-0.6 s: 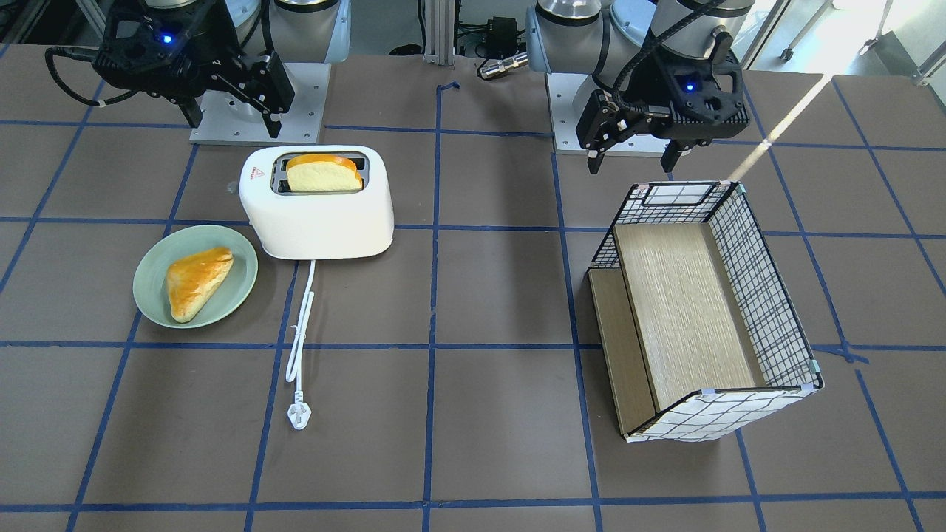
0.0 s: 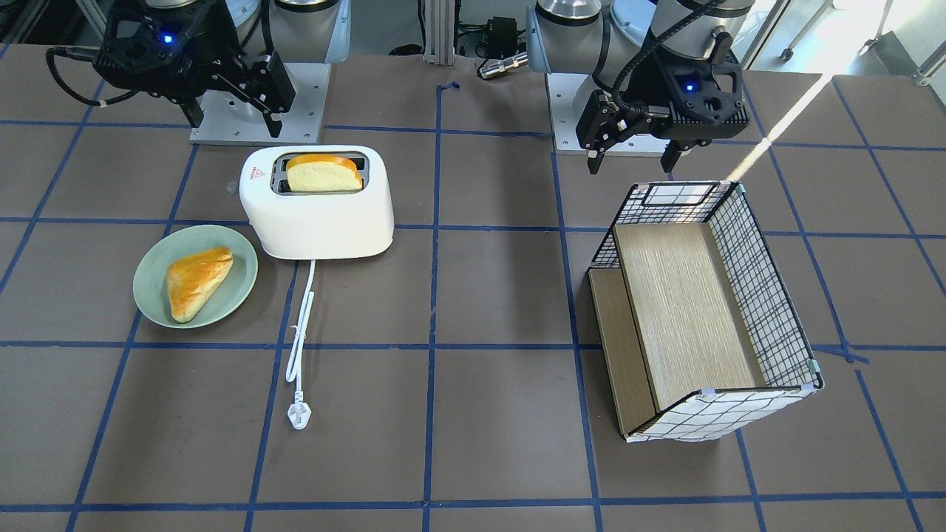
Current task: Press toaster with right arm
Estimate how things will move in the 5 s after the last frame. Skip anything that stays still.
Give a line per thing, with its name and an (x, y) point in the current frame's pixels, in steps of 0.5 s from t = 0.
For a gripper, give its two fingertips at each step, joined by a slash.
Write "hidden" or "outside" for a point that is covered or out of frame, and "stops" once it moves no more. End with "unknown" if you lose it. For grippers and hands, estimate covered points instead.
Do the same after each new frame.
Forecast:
robot's right gripper: (274, 131)/(202, 122) (270, 128)/(196, 121) (270, 133)/(197, 125) (267, 139)/(193, 130) (241, 145)/(168, 140) (196, 148)/(159, 150) (160, 154)/(160, 154) (182, 165)/(182, 165) (204, 164)/(204, 164) (224, 167)/(224, 167) (233, 170)/(233, 170)

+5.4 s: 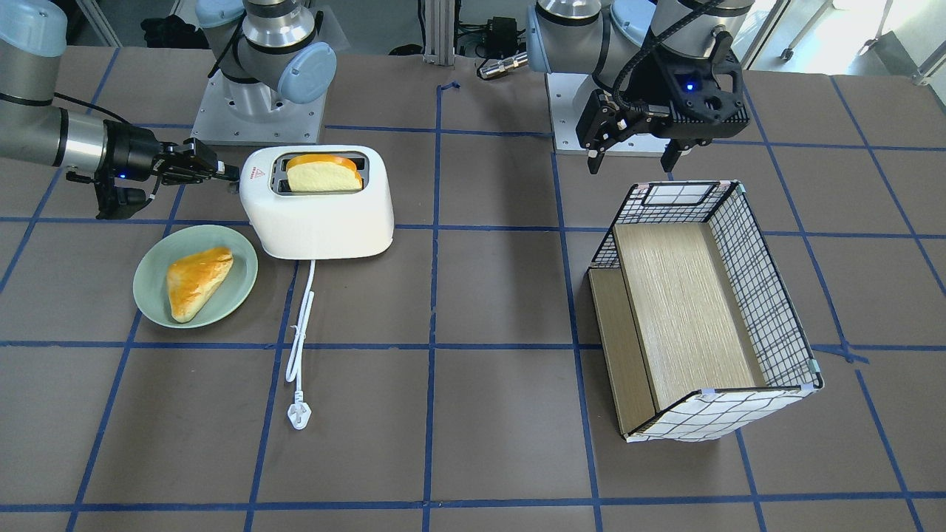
robot's right gripper: (238, 174)/(238, 174) (239, 178)/(239, 178) (239, 183)/(239, 184) (242, 191)/(242, 191) (235, 190)/(235, 190) (204, 172)/(203, 173) (150, 169)/(136, 169) (115, 167)/(68, 159) (172, 186)/(109, 174) (207, 183)/(136, 174) (256, 169)/(181, 167)

